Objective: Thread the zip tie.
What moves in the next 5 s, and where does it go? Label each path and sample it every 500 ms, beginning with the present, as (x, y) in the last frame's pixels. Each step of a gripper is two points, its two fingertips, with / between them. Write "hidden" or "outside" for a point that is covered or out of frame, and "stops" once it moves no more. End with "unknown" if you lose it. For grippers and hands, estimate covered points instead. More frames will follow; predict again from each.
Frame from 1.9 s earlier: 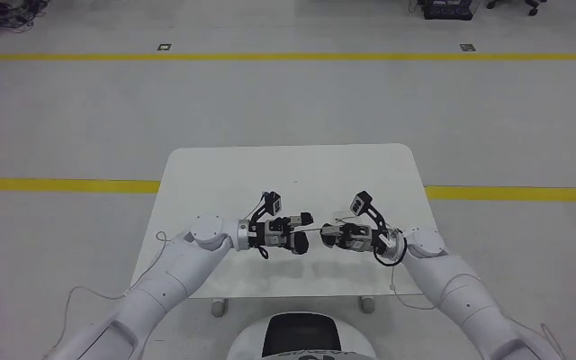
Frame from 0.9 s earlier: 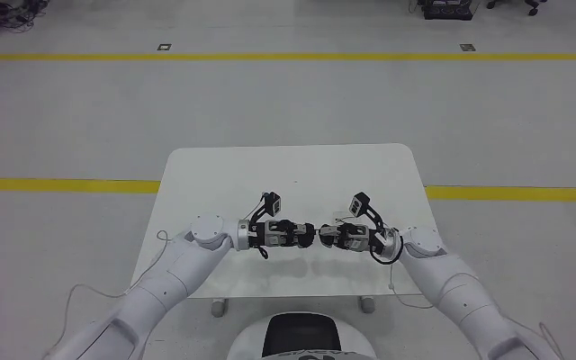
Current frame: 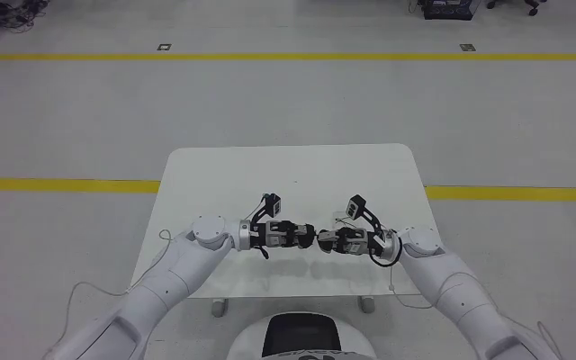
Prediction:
robot's right gripper: (317, 238)/(316, 238) (316, 237)/(316, 238) (316, 237)/(316, 238) (315, 239)/(315, 239) (316, 238)/(316, 238) (315, 238)/(315, 238) (315, 238)/(315, 238) (315, 237)/(315, 238) (318, 231)/(316, 240) (332, 217)/(322, 247) (332, 217)/(322, 247)

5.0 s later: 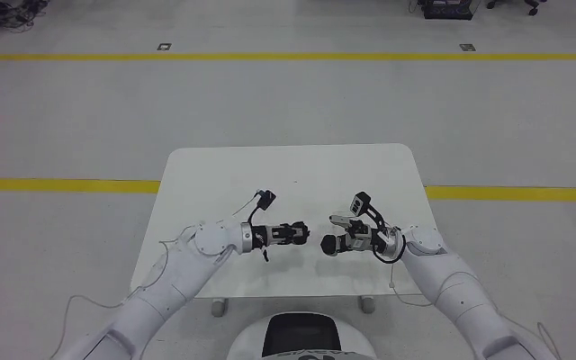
robot's right gripper: (332, 217)/(322, 247) (332, 217)/(322, 247) (331, 214)/(340, 234) (325, 216)/(349, 227) (330, 209)/(359, 219) (331, 209)/(369, 217) (332, 214)/(372, 208) (331, 223)/(370, 212) (333, 228)/(369, 211) (331, 232)/(366, 212) (333, 232)/(364, 214)

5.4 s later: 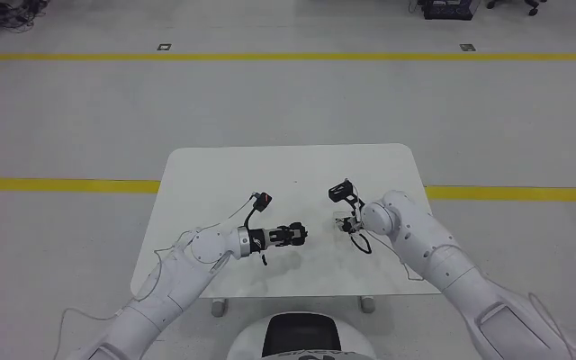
black zip tie: (347, 222) (347, 222) (347, 222) (347, 222) (347, 223) (345, 224) (345, 223) (346, 223) (342, 219) (334, 212) (335, 207)
robot's right gripper: (338, 229)/(357, 219) (339, 230)/(354, 223) (341, 229)/(350, 224) (343, 227)/(346, 226) (343, 227)/(346, 226) (344, 227)/(344, 227) (343, 223)/(343, 223) (346, 224)/(346, 224) (339, 212)/(339, 212) (331, 209)/(331, 209) (330, 203)/(330, 203)

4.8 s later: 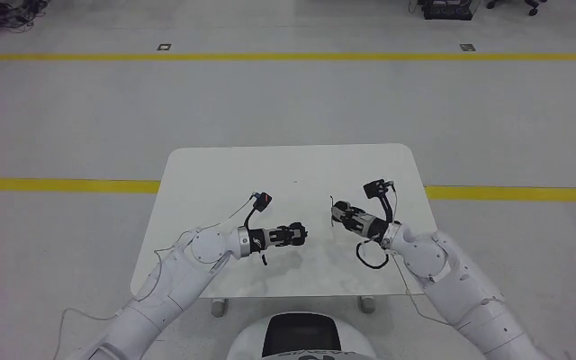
black zip tie: (332, 211) (339, 202) (338, 202) (339, 207) (339, 210) (334, 211) (326, 211) (322, 213) (318, 213) stops
robot's right gripper: (331, 209)/(331, 209) (338, 200)/(338, 200) (338, 200)/(338, 200) (339, 205)/(339, 205) (337, 210)/(337, 210) (332, 210)/(332, 210) (325, 209)/(325, 209) (321, 211)/(321, 211) (317, 209)/(318, 210) stops

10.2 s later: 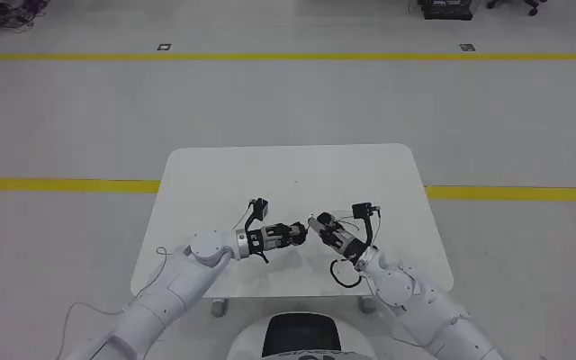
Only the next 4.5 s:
robot's right gripper: (309, 220)/(317, 218) (317, 226)/(334, 224) (333, 217)/(342, 224) (351, 230)/(341, 248) (347, 229)/(336, 249) (350, 219)/(327, 247) (348, 217)/(320, 247) (330, 223)/(316, 240) (321, 227)/(314, 236) (316, 229)/(315, 230)

